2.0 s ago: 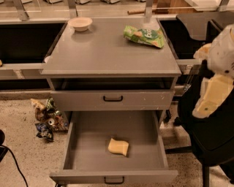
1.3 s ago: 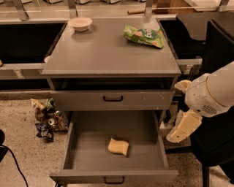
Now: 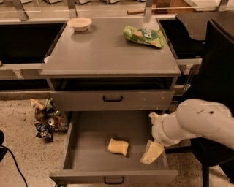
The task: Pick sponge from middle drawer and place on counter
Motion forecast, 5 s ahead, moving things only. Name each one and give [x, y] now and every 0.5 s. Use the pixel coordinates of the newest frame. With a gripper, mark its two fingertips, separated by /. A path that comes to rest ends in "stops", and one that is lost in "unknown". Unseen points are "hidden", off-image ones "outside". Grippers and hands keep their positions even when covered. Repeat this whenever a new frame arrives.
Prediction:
yellow sponge: [118, 147] [118, 147] [118, 147] [118, 147] [118, 147] [118, 147] [118, 147] [118, 147] [119, 146] [120, 144] [128, 137]
white robot gripper with yellow fingers: [150, 115]/[144, 162] [145, 119]/[138, 163] [141, 120]/[134, 161] [136, 120]/[131, 158] [132, 123]/[127, 158] [127, 125]/[122, 158] [122, 126]/[117, 158] [117, 130]/[113, 158] [114, 135]/[111, 155] [114, 136]/[112, 151] [123, 129]/[121, 144]

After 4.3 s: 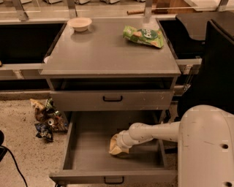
yellow sponge: [119, 146] [125, 140] [127, 135] [126, 129] [123, 117] [121, 107] [121, 103] [118, 78] [116, 69] [110, 61] [101, 52]
white robot gripper with yellow fingers: [113, 138]/[111, 153] [119, 132]/[117, 146] [122, 127]/[120, 142] [120, 122]/[119, 137] [116, 110]/[117, 127] [112, 100]/[116, 118] [112, 95]/[117, 114] [108, 71]/[116, 90] [105, 63]/[114, 83] [99, 54]/[108, 73] [91, 45]/[99, 63]

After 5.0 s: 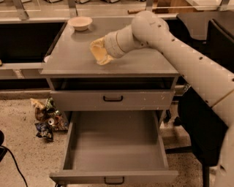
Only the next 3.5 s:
yellow sponge: [101, 52] [100, 46] [99, 39] [99, 35] [98, 33] [100, 35] [101, 37] [102, 46]
white robot gripper with yellow fingers: [91, 45]/[99, 63] [90, 37]/[97, 57] [90, 30]/[95, 51] [90, 25]/[94, 45] [91, 24]/[92, 43] [92, 26]/[93, 44] [93, 28]/[93, 46] [95, 22]/[95, 53]

